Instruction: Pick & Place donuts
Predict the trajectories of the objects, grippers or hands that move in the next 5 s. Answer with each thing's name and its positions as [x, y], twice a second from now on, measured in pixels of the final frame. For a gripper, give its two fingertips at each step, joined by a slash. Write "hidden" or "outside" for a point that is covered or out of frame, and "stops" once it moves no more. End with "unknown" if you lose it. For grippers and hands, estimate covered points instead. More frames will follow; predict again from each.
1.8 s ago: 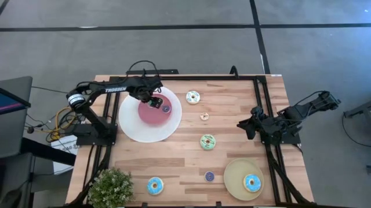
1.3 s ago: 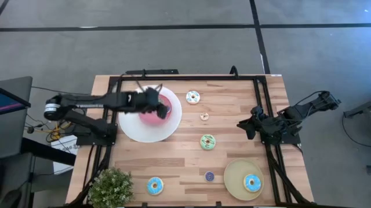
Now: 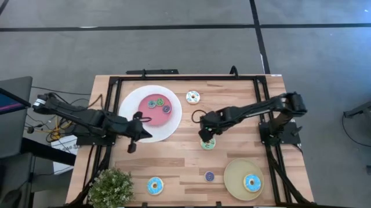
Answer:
large green donut: [208, 142] [208, 142] [208, 142] [208, 142] hidden hidden hidden hidden [235, 167] [237, 169] [239, 171]
robot's left gripper: [152, 136]/[152, 136] [145, 130]/[145, 130] [145, 129]/[145, 129] [145, 128]/[145, 128] [145, 128]/[145, 128] [145, 127]/[145, 127] [146, 126]/[146, 126] stops
robot's right gripper: [207, 136]/[216, 131] [207, 142]/[215, 137] [208, 141]/[213, 138] [210, 143]/[214, 140] [237, 168]/[241, 166] [248, 169]/[252, 168] [244, 170]/[249, 169] [239, 170]/[243, 169] [238, 169]/[242, 168] [241, 170]/[245, 167] [242, 172]/[248, 168]

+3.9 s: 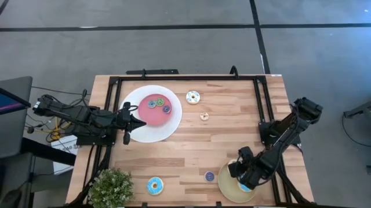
robot's left gripper: [146, 123]/[146, 123] [146, 123]/[146, 123] [146, 123]/[146, 123] [146, 123]/[146, 123] [148, 119]/[148, 119] [157, 112]/[159, 119] [181, 107]/[187, 114] [199, 110]/[207, 116] [201, 113]/[210, 119] stops
robot's right gripper: [237, 168]/[242, 166] [241, 170]/[245, 167] [241, 171]/[246, 168] [244, 171]/[251, 166] [228, 137]/[234, 134] [228, 129]/[234, 124] [230, 129]/[233, 125] [238, 129]/[241, 126] [241, 129]/[244, 126] stops

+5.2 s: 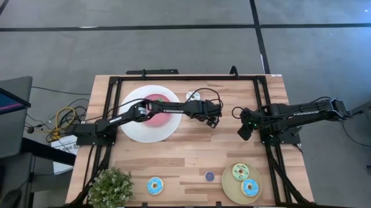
robot's left gripper: [201, 114]/[209, 120] [202, 115]/[207, 119] [186, 107]/[191, 113] [163, 103]/[169, 108] [143, 114]/[150, 115] [143, 111]/[149, 114] [143, 109]/[151, 114] [150, 104]/[159, 109] [168, 120]/[168, 121] [167, 134]/[167, 134] [158, 136]/[158, 136]
robot's right gripper: [242, 129]/[244, 126] [242, 129]/[244, 126] [242, 129]/[244, 126] [242, 129]/[244, 126] [234, 128]/[237, 125] [231, 127]/[234, 125] [231, 127]/[234, 125] [231, 126]/[234, 125] [224, 119]/[227, 117] [206, 119]/[211, 113] [193, 98]/[202, 94]

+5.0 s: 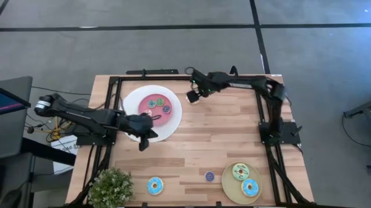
large white sprinkled donut: [193, 97] [193, 97] [193, 97] [193, 98] [192, 99] [191, 99] [191, 99] [193, 106] [206, 136] [228, 172] [231, 190]
robot's left gripper: [158, 136]/[158, 136] [145, 128]/[145, 128] [140, 128]/[140, 128] [140, 129]/[140, 129] [140, 130]/[140, 130] [138, 130]/[138, 130] [137, 130]/[137, 130] [137, 130]/[137, 130] [144, 126]/[144, 126] [156, 131]/[156, 131] [157, 134]/[157, 134]
robot's right gripper: [193, 98]/[202, 94] [192, 98]/[201, 96] [192, 96]/[199, 94] [193, 97]/[197, 96] [193, 98]/[197, 98] [192, 100]/[198, 99] [192, 100]/[196, 99] [192, 106]/[196, 104] [210, 134]/[213, 131] [230, 172]/[233, 170] [231, 190]/[236, 190]

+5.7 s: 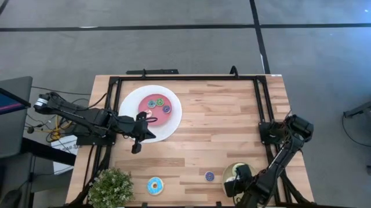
robot's left gripper: [156, 137]/[156, 137] [156, 137]/[156, 137] [156, 136]/[156, 136] [156, 136]/[156, 136] [156, 136]/[156, 136] [162, 141]/[162, 141] [183, 159]/[183, 159] [210, 167]/[209, 172] [215, 172]/[211, 184] [214, 173]/[210, 186] [213, 169]/[208, 182]
robot's right gripper: [236, 185]/[241, 184] [237, 184]/[242, 183] [236, 186]/[241, 185] [237, 187]/[243, 184] [238, 185]/[245, 182] [239, 176]/[243, 174] [245, 178]/[249, 175] [249, 176]/[252, 173] stops

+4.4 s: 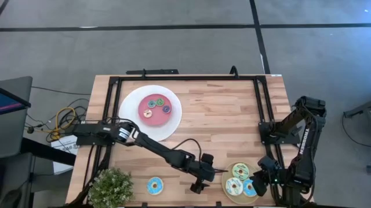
small purple donut: hidden hidden hidden hidden [200, 133] hidden hidden hidden hidden [157, 114] [157, 114]
robot's left gripper: [214, 173]/[210, 186] [212, 169]/[208, 183] [212, 171]/[208, 181] [211, 165]/[210, 174] [202, 129]/[203, 139] [169, 111]/[172, 118] [154, 109]/[159, 114] [154, 111]/[160, 116] [162, 108]/[168, 114] [161, 137]/[161, 138] [153, 151]/[153, 151]
robot's right gripper: [251, 177]/[253, 174] [251, 177]/[253, 174] [250, 177]/[253, 174] [250, 178]/[253, 174] [248, 177]/[251, 174] [237, 168]/[241, 165] [228, 159]/[232, 158] [224, 160]/[228, 158] [223, 162]/[226, 160] [222, 162]/[225, 159] [183, 155]/[187, 151]

